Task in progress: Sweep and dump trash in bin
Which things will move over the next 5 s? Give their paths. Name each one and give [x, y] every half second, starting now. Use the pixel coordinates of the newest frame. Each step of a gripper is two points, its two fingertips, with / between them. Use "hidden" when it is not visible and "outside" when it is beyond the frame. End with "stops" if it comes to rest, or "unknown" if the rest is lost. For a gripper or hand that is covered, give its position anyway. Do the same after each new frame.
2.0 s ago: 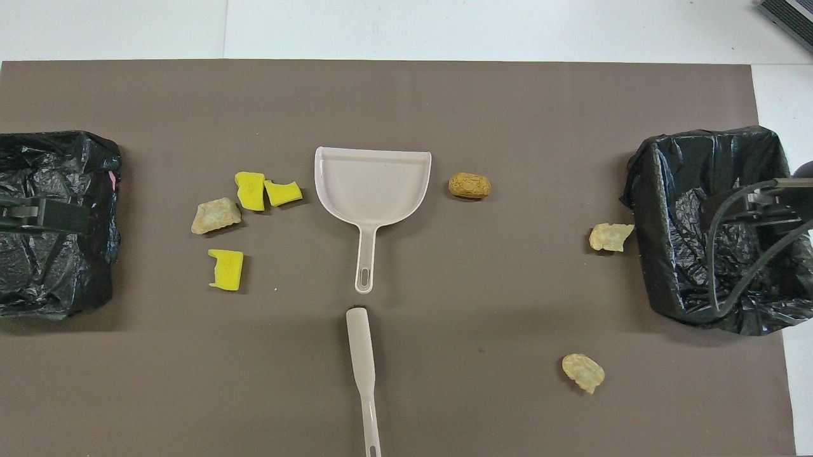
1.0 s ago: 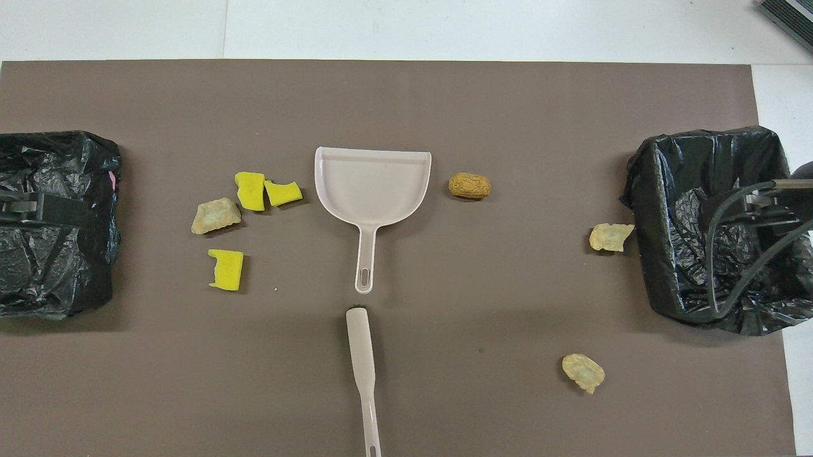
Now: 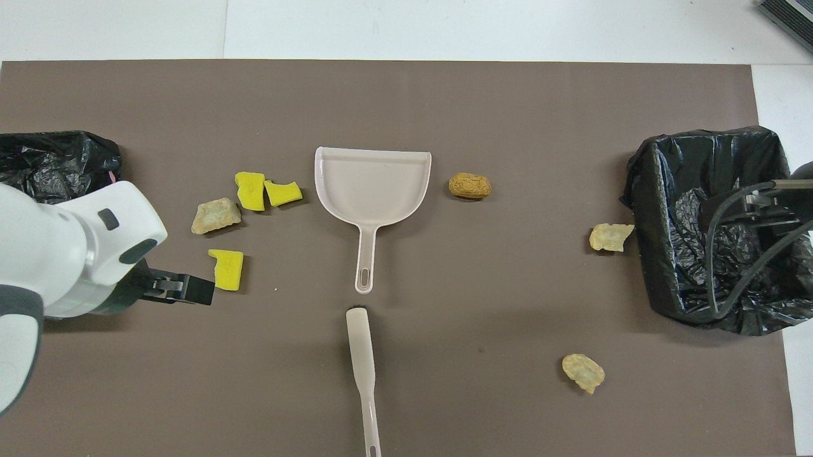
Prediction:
beige hand brush: [365, 378] [365, 378] [365, 378] [365, 378] [365, 378] [360, 380] [311, 352] [211, 277] [141, 206] [126, 189] [122, 184]
robot's left gripper: [236, 307]/[172, 301] [325, 341]/[265, 343] [374, 386]/[320, 389] [396, 415]/[346, 418] [390, 418]/[349, 420] [371, 418]/[357, 418] [311, 394]/[296, 392] [194, 321]/[178, 316] [119, 238]/[105, 232] [99, 221]/[86, 215] [105, 223]/[92, 216]
robot's right gripper: [775, 226]/[705, 223] [776, 226]/[706, 223] [776, 226]/[706, 222] [780, 217]/[710, 213] [778, 218]/[709, 214] [740, 207]/[676, 204] [669, 215]/[608, 209] [515, 232]/[459, 223] [419, 250]/[367, 244] [392, 256]/[344, 255] [375, 260]/[351, 260]

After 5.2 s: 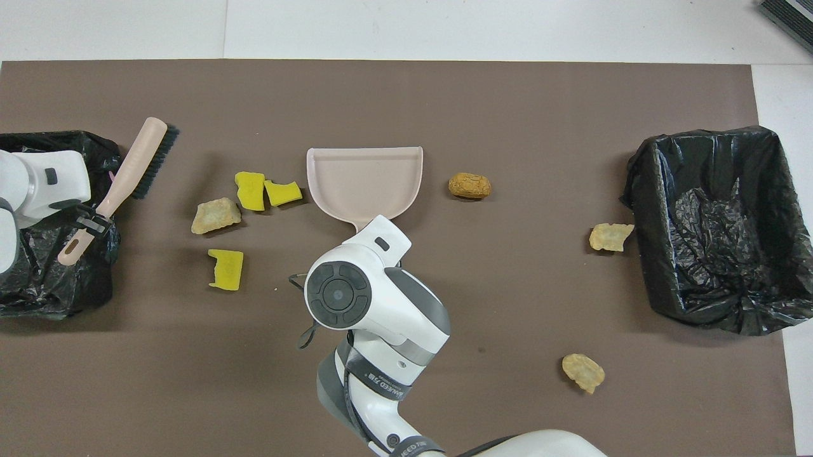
pale pink dustpan: [366, 196] [375, 167] [394, 186] [411, 209] [422, 226] [425, 239] [416, 246] [415, 249] stops
beige hand brush: [123, 184] [121, 198] [154, 212] [181, 222] [189, 228] [184, 237] [158, 249] [259, 248] [318, 264] [323, 263] [264, 263]
yellow sponge piece: [250, 190] [250, 190] [250, 190] [256, 193] [271, 200] [280, 204] [280, 204] [299, 203] [383, 226] [396, 225] [393, 223]
small yellow sponge piece: [283, 193] [283, 193] [283, 193] [289, 196] [303, 203] [311, 207] [311, 207] [329, 206] [417, 231] [422, 237] [421, 238]
notched yellow sponge piece: [226, 269] [226, 269] [226, 269] [228, 271] [233, 276] [236, 279] [236, 279] hidden hidden [333, 269] [330, 269]
beige food chunk: [216, 216] [216, 216] [216, 216] [225, 220] [246, 232] [259, 239] [259, 239] [291, 241] [349, 253] [369, 253] [356, 246]
robot's left gripper: [105, 223]/[92, 216] [105, 233]/[92, 227] [137, 250]/[122, 249] [184, 262]/[170, 260] [215, 279]/[202, 276] [155, 270]/[139, 269] [195, 285]/[181, 286] [266, 281]/[253, 280] [326, 305]/[313, 302] [297, 287]/[282, 287] [260, 328]/[246, 333]
robot's right gripper: [372, 257]/[356, 257] [384, 238]/[367, 240] [454, 218]/[439, 228] [482, 240]/[473, 256] [507, 231]/[503, 248] [493, 239]/[491, 256] [485, 236]/[486, 253] stops

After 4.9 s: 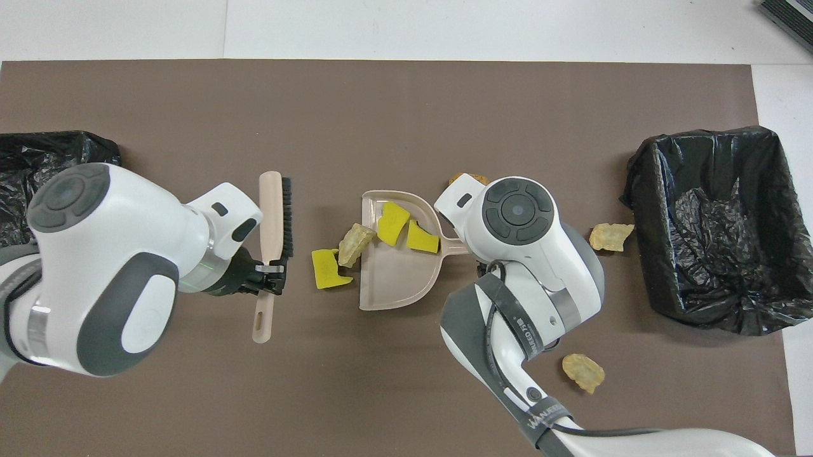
pale pink dustpan: [412, 250] [410, 254] [407, 255] [401, 255] [401, 256] [401, 256] [401, 256] [403, 256] [409, 256] [412, 246] [421, 226]
beige hand brush: [271, 250] [263, 303] [314, 315] [339, 297] [308, 286] [272, 276] [314, 310] [341, 327] [351, 331] [323, 309] [293, 307]
yellow sponge piece: [393, 222] [393, 224] [394, 223] [396, 224] [397, 225] [398, 225] [398, 225] [401, 225] [407, 225] [410, 214] [420, 196]
small yellow sponge piece: [422, 237] [420, 240] [418, 244] [415, 255] [416, 256] [417, 256] [417, 256] [419, 256] [424, 256] [426, 248] [435, 230]
notched yellow sponge piece: [330, 269] [330, 269] [336, 269] [347, 267] [337, 268] [331, 270] [348, 282] [373, 290] [382, 294] [373, 285] [379, 266]
beige food chunk: [356, 245] [358, 248] [362, 247] [373, 247] [372, 247] [373, 246] [373, 246] [380, 250] [387, 254] [390, 244] [399, 225]
robot's left gripper: [254, 314]/[240, 319] [312, 350]/[299, 352] [358, 354]/[344, 355] [346, 330]/[332, 331] [338, 326]/[324, 327] [280, 304]/[267, 307] [320, 342]/[307, 343] [357, 364]/[343, 365] [359, 355]/[345, 357] [343, 343]/[329, 346] [309, 340]/[293, 343]
robot's right gripper: [479, 236]/[481, 253] [478, 236]/[480, 252] [469, 239]/[470, 255] [469, 239]/[471, 255] [471, 240]/[473, 256] [471, 240]/[473, 256] [472, 241]/[473, 257] [477, 241]/[479, 257] [480, 240]/[482, 256] [479, 237]/[480, 253] [493, 221]/[493, 237]

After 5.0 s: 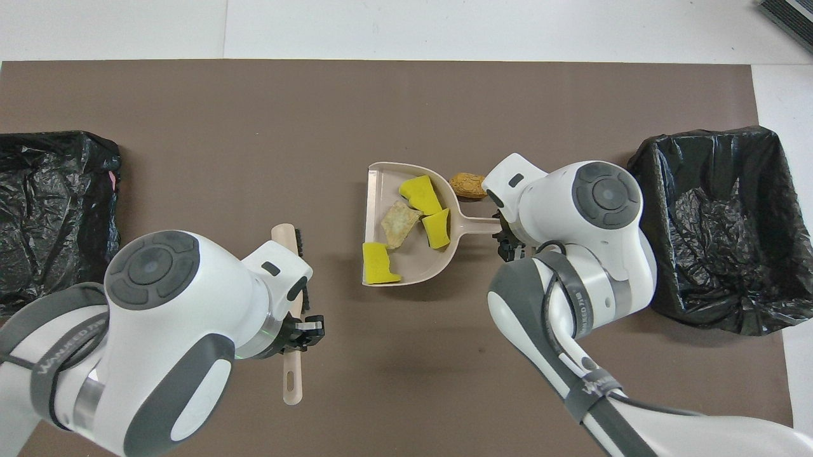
pale pink dustpan: [422, 225] [462, 203] [551, 199] [669, 206] [792, 223] [807, 225] [812, 227] [812, 226] [812, 224] [810, 223] [760, 228]
beige hand brush: [291, 307] [271, 313] [329, 328] [366, 338] stops
yellow sponge piece: [420, 194] [458, 172] [543, 166] [660, 170] [783, 185] [784, 191] [785, 194] [753, 191] [737, 190] [738, 194] hidden
small yellow sponge piece: [436, 228] [476, 208] [564, 203] [684, 208] [810, 224] [807, 229] [791, 236] [796, 236] [785, 244] [766, 260] hidden
notched yellow sponge piece: [380, 264] [416, 245] [508, 243] [630, 252] [754, 271] [746, 270] [722, 266] [723, 274] [724, 275] [724, 275] hidden
beige food chunk: [400, 223] [438, 203] [526, 201] [646, 209] [769, 228] [754, 232] [725, 230] [735, 235] [741, 237] [741, 237] hidden
robot's left gripper: [304, 342]/[288, 345] [292, 350]/[276, 352] [368, 372]/[353, 372] [383, 364]/[370, 365] [382, 374]/[366, 375] [392, 356]/[345, 364] [311, 270]/[262, 284] [215, 264]/[163, 269] [139, 247]/[77, 250] [127, 215]/[64, 217] [120, 223]/[54, 225]
robot's right gripper: [497, 217]/[497, 234] [567, 189]/[567, 206] [682, 180]/[684, 198] outside outside outside outside outside outside outside outside

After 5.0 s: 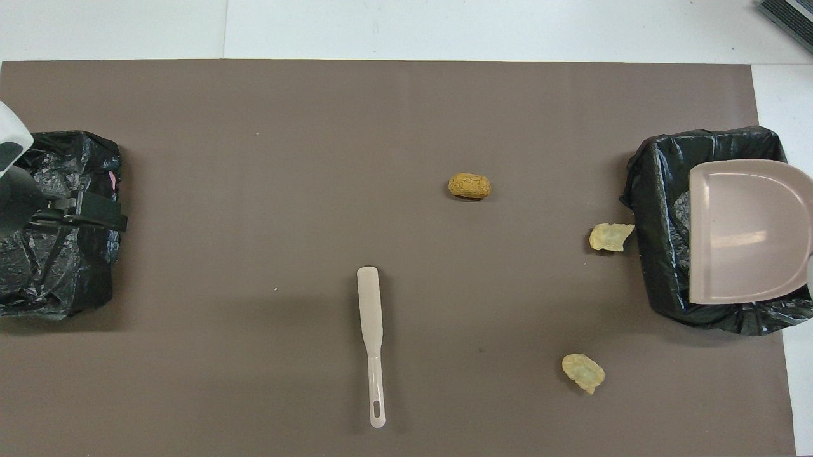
pale pink dustpan: [766, 231] [659, 181] [569, 163] [473, 170] [443, 169] [385, 163] [373, 159] stops
robot's left gripper: [119, 222]/[54, 225] [121, 224]/[56, 227] [121, 224]/[56, 227] [121, 224]/[56, 227] [124, 227]/[59, 229] [125, 230]/[60, 232] [124, 223]/[59, 226] [160, 159]/[98, 166] [295, 132]/[242, 146] [384, 175]/[336, 182] [396, 198]/[350, 199]
robot's right gripper: outside [777, 216]/[766, 235] [639, 232]/[621, 242] [500, 243]/[481, 246] [419, 235]/[401, 235] [383, 219]/[367, 219] [385, 210]/[352, 211] [418, 204]/[366, 203] [474, 261]/[420, 261] [475, 320]/[424, 322] [456, 339]/[404, 339]

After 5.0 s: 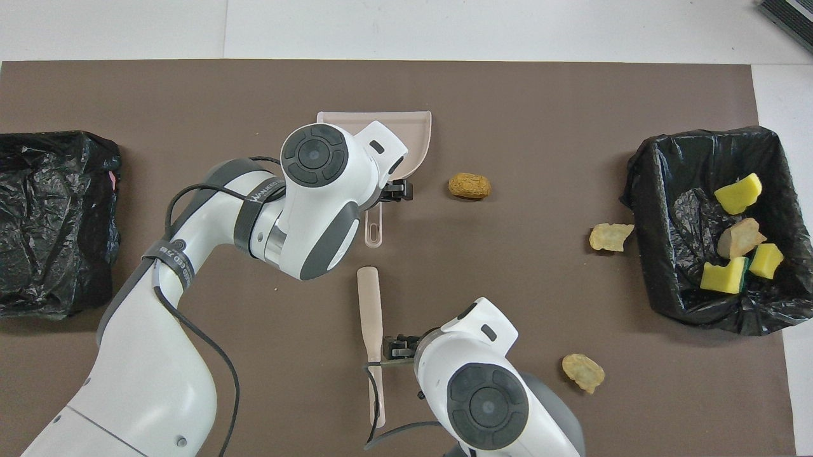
pale pink dustpan: [373, 159] [373, 159] [355, 150] [309, 142] [287, 143] [229, 164] [201, 182] [204, 202] stops
robot's left gripper: [396, 197]/[350, 198] [378, 209]/[362, 209] [344, 203]/[329, 201] [270, 197]/[255, 189] [196, 202]/[184, 190] [143, 208]/[134, 193] [121, 218]/[117, 202] [123, 226]/[120, 209] stops
robot's right gripper: [456, 339]/[404, 339] [453, 342]/[401, 342] [416, 377]/[365, 376] [399, 377]/[359, 376] [383, 373]/[369, 373] [379, 371]/[366, 370] [381, 368]/[367, 367] [382, 367]/[368, 366] stops

